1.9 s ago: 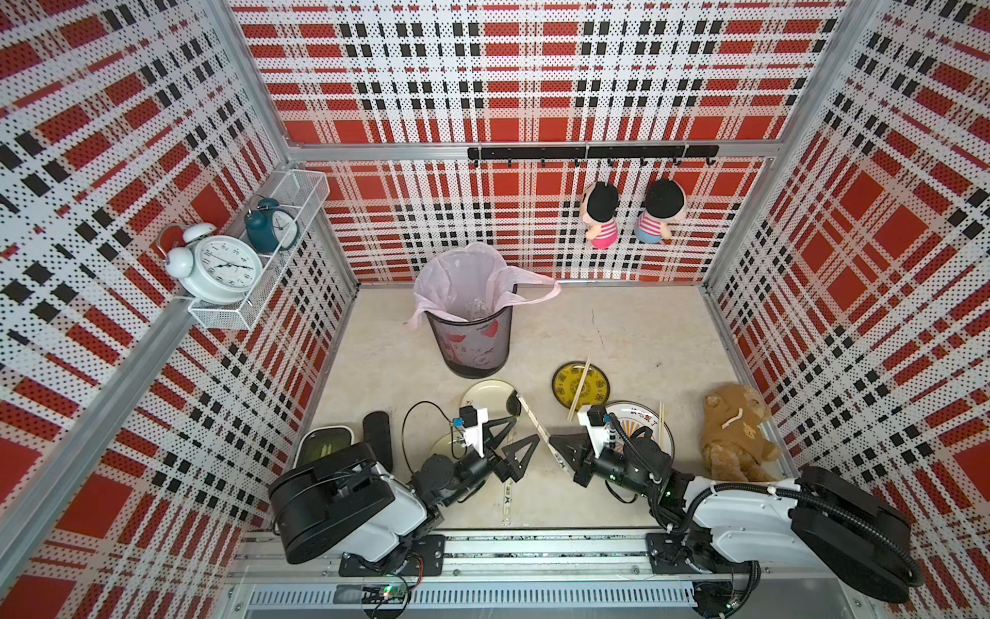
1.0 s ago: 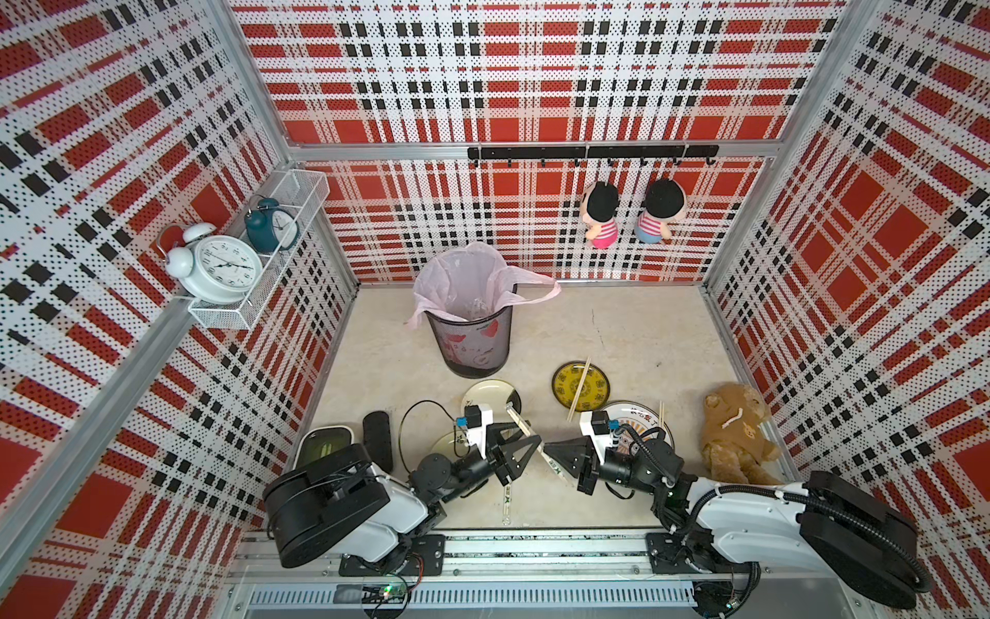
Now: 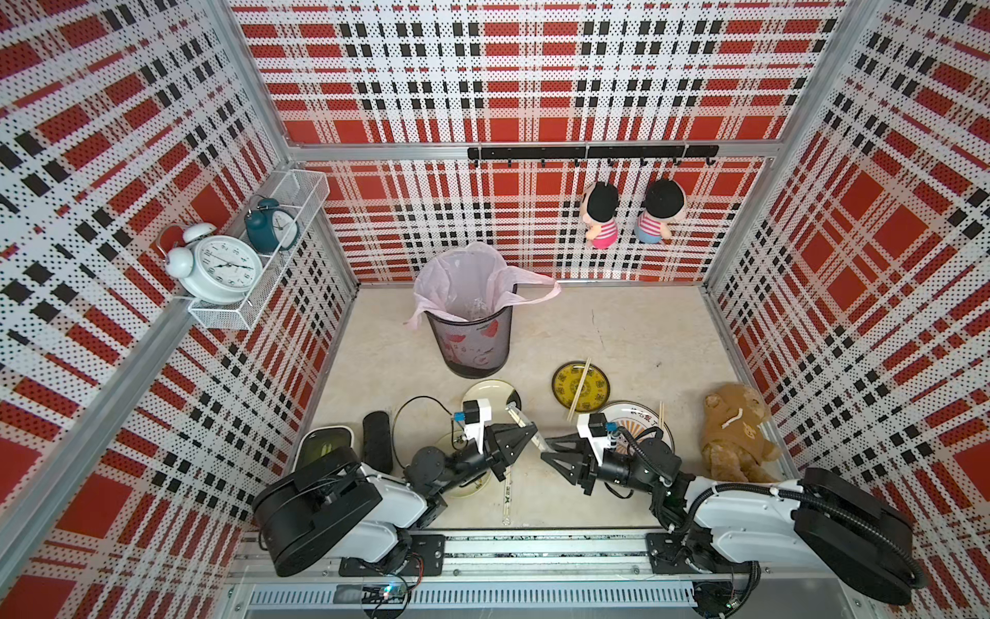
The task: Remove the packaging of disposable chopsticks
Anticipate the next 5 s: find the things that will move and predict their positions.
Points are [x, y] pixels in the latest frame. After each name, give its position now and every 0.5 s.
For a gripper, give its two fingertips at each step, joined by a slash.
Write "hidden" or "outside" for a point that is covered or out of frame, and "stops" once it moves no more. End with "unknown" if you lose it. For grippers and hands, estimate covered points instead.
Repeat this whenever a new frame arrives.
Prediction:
wooden disposable chopsticks: [534, 436] [540, 426] [545, 427] [550, 428] stops
clear chopstick wrapper: [534, 436] [540, 426] [545, 427] [550, 428] stops
robot's left gripper: [535, 426]/[535, 428] [540, 413]/[541, 415] [558, 416]/[559, 419] [559, 420]/[560, 422] [559, 421]/[560, 424] [559, 423]/[560, 425] [556, 415]/[563, 431] [542, 398]/[554, 428] [549, 409]/[553, 423] stops
robot's right gripper: [542, 455]/[545, 443] [551, 458]/[562, 426] [554, 462]/[560, 436] [553, 456]/[556, 444] [553, 453]/[554, 450] stops

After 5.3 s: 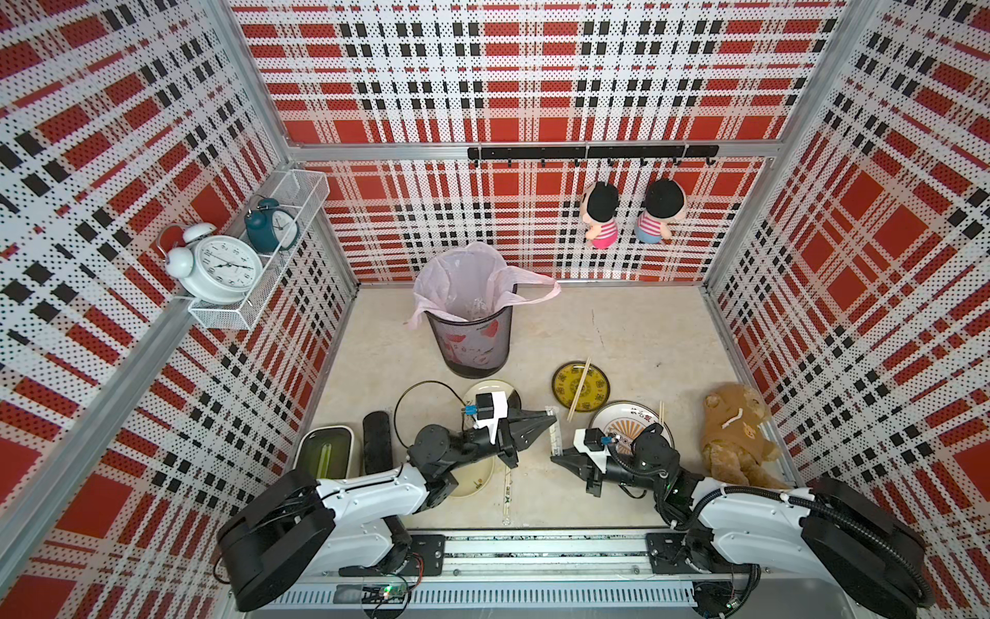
robot's left gripper: [554, 417]/[555, 419] [555, 418]/[556, 421] [556, 419]/[557, 422] [556, 422]/[557, 424] [556, 421]/[557, 424] [558, 428]/[560, 431] [560, 429]/[561, 432] [561, 429]/[562, 432] [560, 428]/[561, 432] [562, 423]/[567, 436] [549, 381]/[566, 415]
robot's right gripper: [551, 458]/[551, 456] [553, 460]/[553, 457] [554, 461]/[555, 459] [555, 461]/[555, 458] [555, 460]/[555, 458] [552, 453]/[553, 451] [551, 449]/[552, 447] [553, 448]/[554, 446] [552, 447]/[553, 445] [553, 437]/[554, 434] [550, 439]/[551, 437]

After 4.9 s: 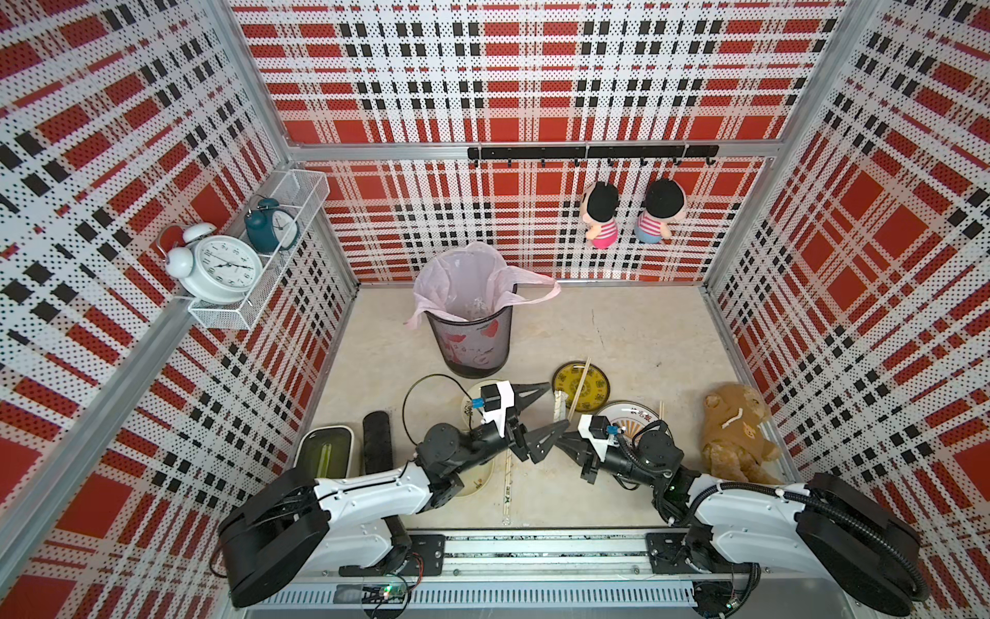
clear chopstick wrapper: [558, 418] [558, 418] [556, 423] [554, 433] stops
robot's left gripper: [550, 386]/[568, 422] [560, 393]/[563, 399] [561, 403]/[562, 406] [557, 414]/[558, 417] [556, 428]/[558, 431] [559, 434]/[561, 437] [562, 432]/[563, 435] [565, 431]/[567, 436] [567, 428]/[576, 449] [559, 407]/[573, 432] [566, 414]/[568, 419]

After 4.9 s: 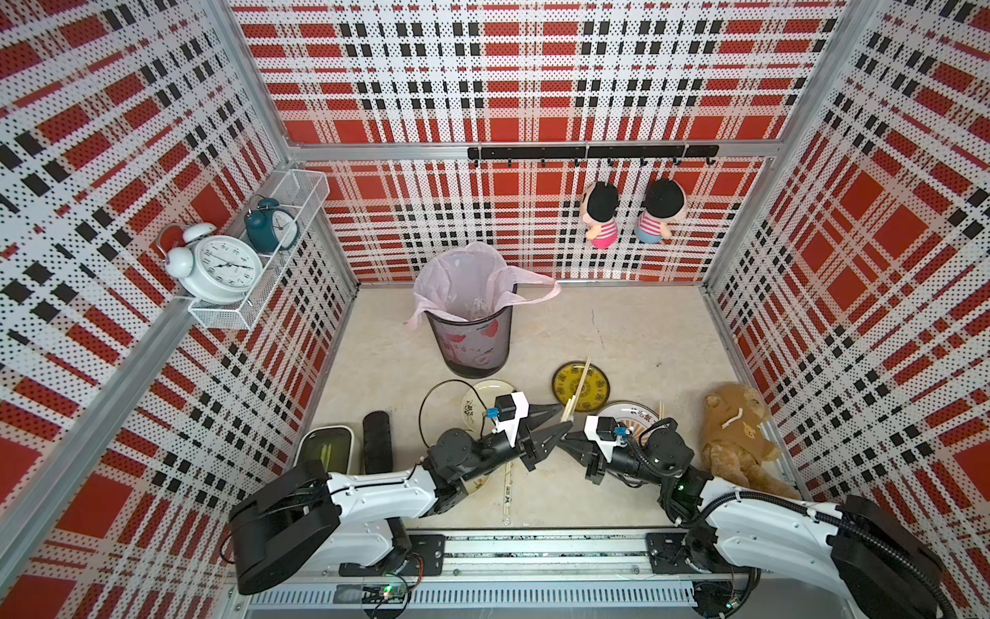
clear chopstick wrapper: [558, 436] [558, 438] [558, 441] [556, 445] stops
robot's left gripper: [562, 406]/[570, 422] [566, 418]/[567, 421] [566, 428]/[568, 432] [567, 435]/[568, 437] [560, 436]/[561, 438] [554, 441]/[555, 443] [555, 444]/[556, 446] [555, 444]/[556, 446] [555, 445]/[556, 447] [555, 445]/[556, 447] [550, 430]/[561, 452]
robot's right gripper: [552, 441]/[553, 438] [551, 442]/[552, 440] [552, 448]/[552, 446] [552, 450]/[552, 447] [548, 456]/[562, 414] [554, 431]/[561, 402] [548, 427]/[549, 418] [547, 426]/[547, 422] stops

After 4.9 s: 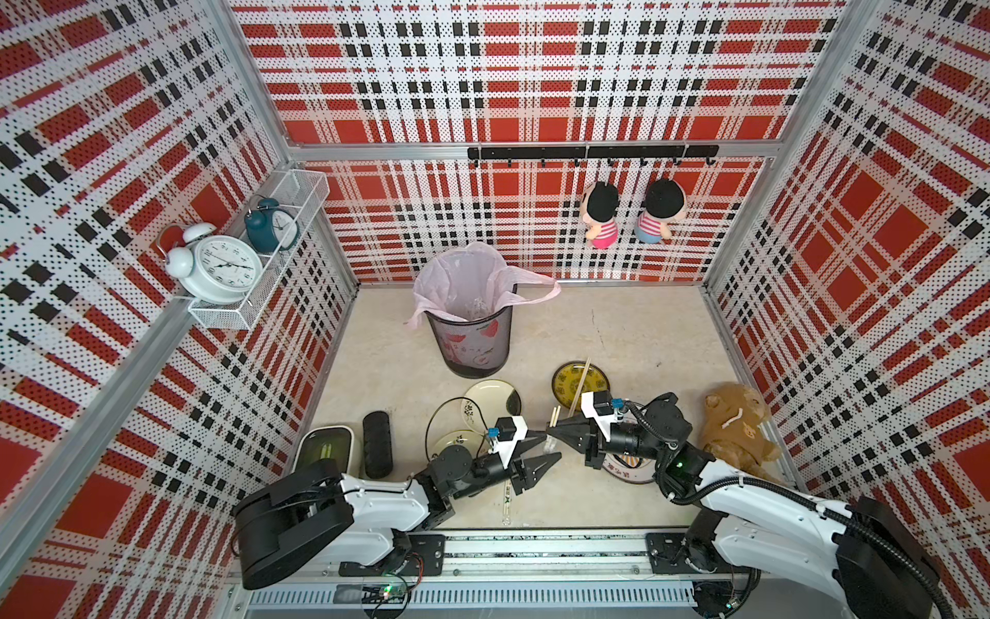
wooden disposable chopsticks: [552, 424] [553, 422] [553, 420] [554, 418] [561, 400] [568, 382] [573, 373] [574, 379] stops
clear chopstick wrapper: [549, 449] [550, 450] [550, 451] [551, 452] [542, 426] [533, 401] [527, 385] hidden hidden hidden hidden
robot's left gripper: [550, 434]/[560, 454] [559, 435]/[561, 437] [560, 438]/[562, 442] [558, 445]/[560, 449] [555, 451]/[555, 452] [545, 448]/[545, 448] [515, 331]/[515, 331] [471, 238]/[472, 238] [454, 264]/[485, 260] [454, 262]/[464, 261] [439, 271]/[474, 265]
robot's right gripper: [547, 429]/[547, 427] [550, 431]/[550, 429] [551, 429]/[551, 427] [550, 420]/[550, 418] [559, 401]/[559, 399] [576, 367]/[576, 365] [569, 368]/[570, 366] [571, 376]/[572, 374] stops

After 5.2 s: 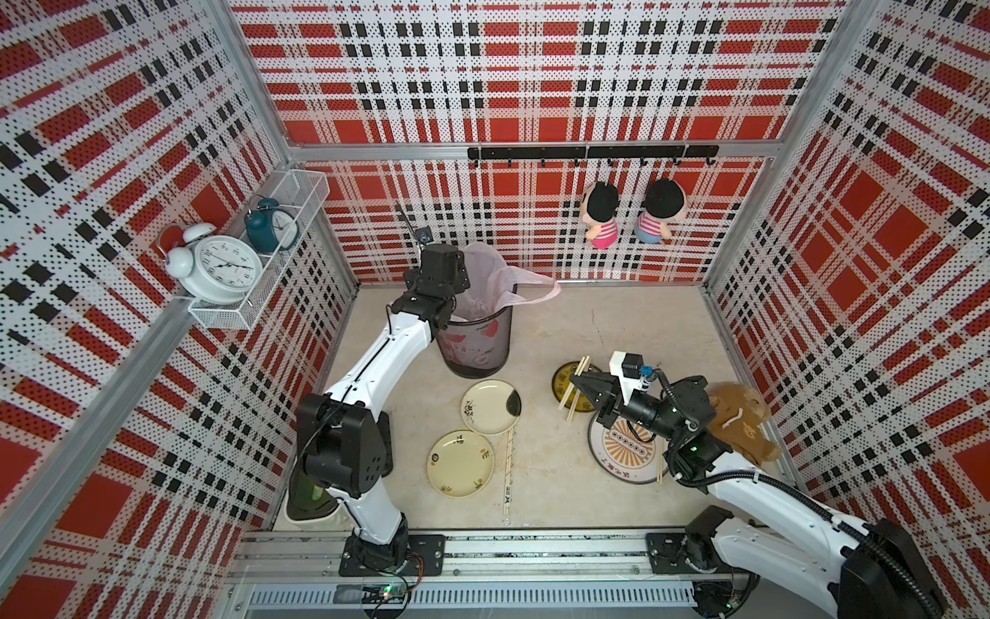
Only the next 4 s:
wooden disposable chopsticks: [574, 382] [574, 382] [574, 381] [574, 381] [574, 381] [572, 381] [571, 381] [566, 382] [552, 387]
robot's left gripper: [421, 273]/[456, 265] [471, 270]/[507, 269] [478, 276]/[513, 276] [449, 273]/[487, 268] [439, 270]/[467, 264] [429, 276]/[469, 268] [456, 255]/[497, 251] [453, 295]/[493, 293] [468, 353]/[503, 355]

